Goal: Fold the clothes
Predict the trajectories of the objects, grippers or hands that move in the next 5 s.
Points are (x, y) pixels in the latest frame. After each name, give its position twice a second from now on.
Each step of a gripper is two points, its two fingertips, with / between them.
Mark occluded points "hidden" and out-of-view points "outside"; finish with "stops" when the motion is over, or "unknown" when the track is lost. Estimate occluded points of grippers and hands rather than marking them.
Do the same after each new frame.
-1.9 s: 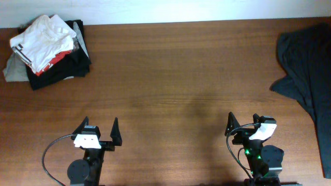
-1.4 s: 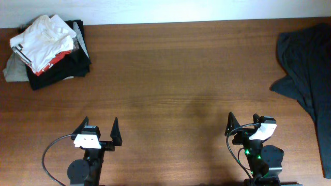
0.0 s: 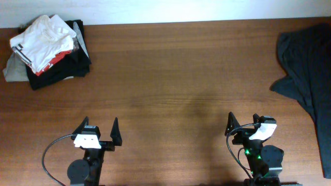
dark green T-shirt: (310, 78) (310, 78) (310, 78) (310, 78) (310, 78) (310, 78) (310, 78) (250, 83) (209, 93) stops
robot's right gripper: (231, 113)/(254, 115) (231, 113)/(254, 115) (220, 115)/(238, 112) (230, 105)/(253, 98) (264, 53)/(290, 61) (268, 75)/(286, 83) (277, 84)/(277, 84) (228, 61)/(228, 61) (152, 99)/(172, 91) (208, 75)/(231, 80) (243, 79)/(262, 94)

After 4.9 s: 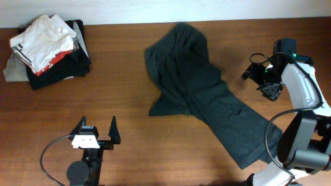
robot's left gripper: (85, 117)/(113, 117) (96, 106)/(125, 118) (115, 89)/(138, 105) (134, 89)/(156, 99) (168, 96)/(190, 106) (176, 106)/(199, 109) (178, 111)/(195, 109) (178, 109)/(195, 108) (180, 112)/(195, 112) (178, 110)/(190, 110) (186, 109)/(186, 109)

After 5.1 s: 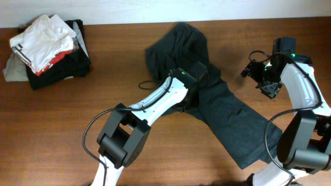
dark green T-shirt: (207, 94) (195, 90) (172, 88) (170, 88) (171, 87) (175, 85) (184, 82) (192, 79) (192, 80) (192, 80) (192, 74)
robot's left gripper: (186, 107)/(186, 107) (113, 74)/(113, 74) (97, 75)/(97, 75) (91, 78)/(91, 78) (91, 78)/(91, 78) (91, 79)/(91, 79) (108, 83)/(108, 83) (110, 83)/(110, 83) (111, 82)/(111, 82) (111, 82)/(111, 82) (97, 71)/(97, 71)
robot's right gripper: (243, 76)/(262, 91) (241, 76)/(259, 91) (196, 123)/(215, 120) (187, 159)/(205, 152) (201, 158)/(201, 158) (223, 109)/(223, 109) (310, 52)/(329, 72) (257, 103)/(277, 122) (244, 125)/(255, 137) (251, 134)/(251, 134) (273, 108)/(274, 108)

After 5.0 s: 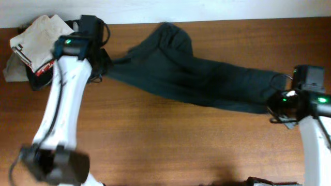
dark green T-shirt: (192, 74) (158, 117) (200, 91) (191, 64) (190, 61) (195, 79) (199, 79) (200, 76) (199, 74) stops
robot's left gripper: (97, 71)/(97, 71) (16, 87)/(16, 87) (94, 17)/(94, 17) (78, 7)/(78, 7) (100, 62)/(100, 62) (104, 118)/(104, 118) (119, 106)/(119, 106) (128, 83)/(128, 83) (117, 82)/(117, 82) (109, 86)/(127, 79) (127, 101)/(127, 101)
robot's right gripper: (273, 108)/(274, 108) outside (293, 12)/(293, 12) (315, 36)/(316, 36) (286, 96)/(286, 96) (287, 124)/(288, 124) (296, 124)/(297, 125) (290, 109)/(290, 109) (281, 90)/(281, 90) (269, 89)/(283, 103) (268, 108)/(268, 108)

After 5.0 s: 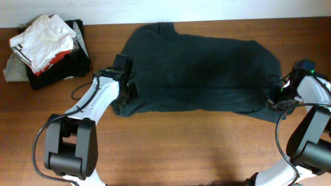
dark green T-shirt: (199, 73) (192, 78) stops
robot's left gripper: (127, 101)/(127, 101) (113, 117)/(113, 117) (106, 109)/(127, 98) (138, 110)/(151, 104) (142, 111)/(145, 109) (148, 84)/(148, 84) (135, 56)/(158, 52) outside (121, 19)/(142, 20) (129, 38)/(146, 40) (133, 37)/(136, 38)
robot's right gripper: (268, 108)/(268, 108) (265, 116)/(266, 116) (268, 96)/(286, 114) (259, 96)/(277, 113) (258, 97)/(277, 113) (259, 98)/(277, 114) (258, 98)/(277, 114) (249, 97)/(269, 111) (247, 99)/(268, 113) (248, 101)/(270, 114) (258, 78)/(280, 91)

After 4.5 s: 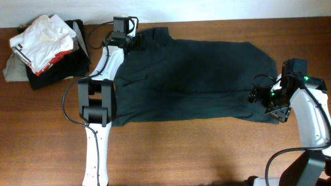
dark green T-shirt: (190, 80) (190, 80) (190, 80) (190, 80) (191, 80) (192, 85) (194, 95) (192, 99) (191, 100) (191, 100) (186, 99)
robot's left gripper: (129, 38)/(146, 40) (133, 37)/(136, 38) (134, 40)/(134, 40) (134, 40)/(134, 40) (133, 44)/(133, 44) (125, 48)/(125, 48) (113, 76)/(113, 76) (117, 94)/(117, 94) (107, 102)/(125, 103) (109, 89)/(132, 91) (110, 88)/(132, 89)
robot's right gripper: (248, 101)/(270, 114) (258, 78)/(280, 91) (254, 46)/(276, 50) (252, 49)/(271, 51) (260, 50)/(260, 50) (270, 45)/(270, 45) (281, 68)/(281, 68) (280, 85)/(280, 85) (267, 89)/(291, 98) (283, 88)/(302, 101) (259, 96)/(268, 106)

